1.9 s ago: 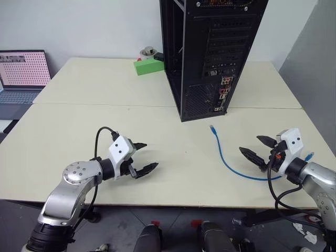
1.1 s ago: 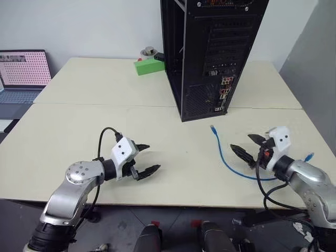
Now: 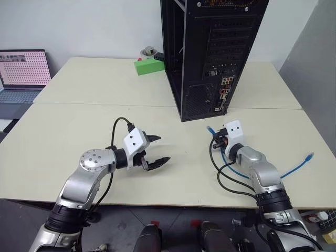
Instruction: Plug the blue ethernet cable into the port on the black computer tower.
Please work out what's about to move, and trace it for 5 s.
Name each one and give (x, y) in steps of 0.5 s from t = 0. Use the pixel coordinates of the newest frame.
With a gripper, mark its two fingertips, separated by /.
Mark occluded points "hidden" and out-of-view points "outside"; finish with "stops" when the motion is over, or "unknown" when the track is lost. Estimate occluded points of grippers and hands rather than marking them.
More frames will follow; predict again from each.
blue ethernet cable: (252, 167) (250, 172) (248, 175) (247, 176) (247, 178) (248, 181) (249, 179) (249, 178) (249, 178) (250, 178) (253, 171)
left gripper: (161, 138)/(171, 157) (173, 140)/(178, 162) (181, 147)/(182, 167) (183, 153)/(183, 163) (185, 157)/(185, 162) (189, 158)/(187, 165) (192, 155)/(189, 162) (194, 152)/(191, 159) (194, 149)/(192, 158) (193, 144)/(192, 157) (184, 134)/(188, 150)
right gripper: (215, 133)/(213, 135) (201, 147)/(199, 150) (194, 155)/(193, 159) (193, 156)/(192, 160) (195, 155)/(194, 164) (199, 151)/(195, 165) (196, 152)/(194, 161) (194, 153)/(193, 158) (195, 153)/(194, 157) (196, 153)/(195, 156) (209, 132)/(207, 135)

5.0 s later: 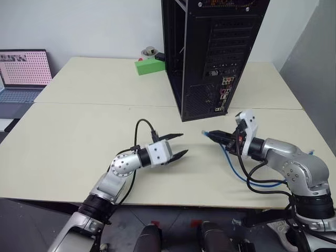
blue ethernet cable: (253, 171) (259, 152) stops
left gripper: (184, 134)/(188, 150) (175, 120)/(194, 131) (176, 114)/(197, 123) (176, 113)/(197, 122) (176, 114)/(197, 122) stops
right gripper: (209, 132)/(207, 135) (230, 95)/(228, 97) (227, 92)/(225, 94) (225, 92)/(223, 94) stops

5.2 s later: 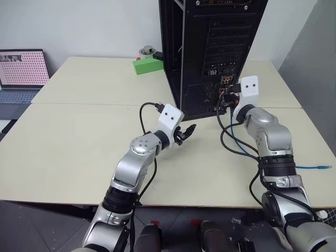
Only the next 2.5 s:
blue ethernet cable: (259, 151) (258, 150) (256, 149) (254, 148) stops
right gripper: (225, 91)/(223, 93) (223, 90)/(221, 92) (220, 90)/(218, 92) stops

